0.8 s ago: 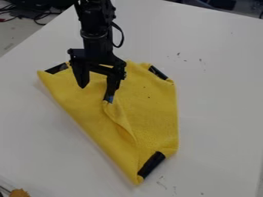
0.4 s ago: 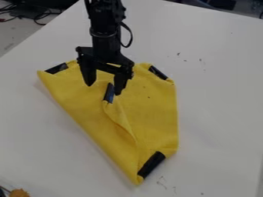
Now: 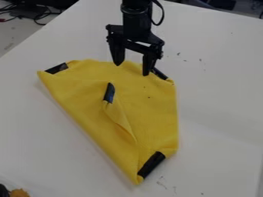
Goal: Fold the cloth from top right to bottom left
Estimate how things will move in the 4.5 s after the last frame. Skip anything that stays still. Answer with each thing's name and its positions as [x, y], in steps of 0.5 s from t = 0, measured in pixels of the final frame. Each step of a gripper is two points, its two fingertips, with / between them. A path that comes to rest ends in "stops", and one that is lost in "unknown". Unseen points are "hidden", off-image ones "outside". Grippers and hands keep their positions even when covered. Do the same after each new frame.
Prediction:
yellow cloth with black taped corners: [120, 108] [120, 108] [120, 108] [120, 108] [120, 108] [119, 107] [118, 106] [116, 104] [112, 116] [111, 117]
black robot gripper: [118, 65]/[145, 75] [146, 65]/[170, 75] [154, 65]/[176, 75] [148, 68]/[168, 77] [147, 69]/[162, 74] [145, 63]/[155, 66] [143, 57]/[149, 59] [126, 50]/[130, 51] [71, 74]/[75, 74] [58, 95]/[63, 95]

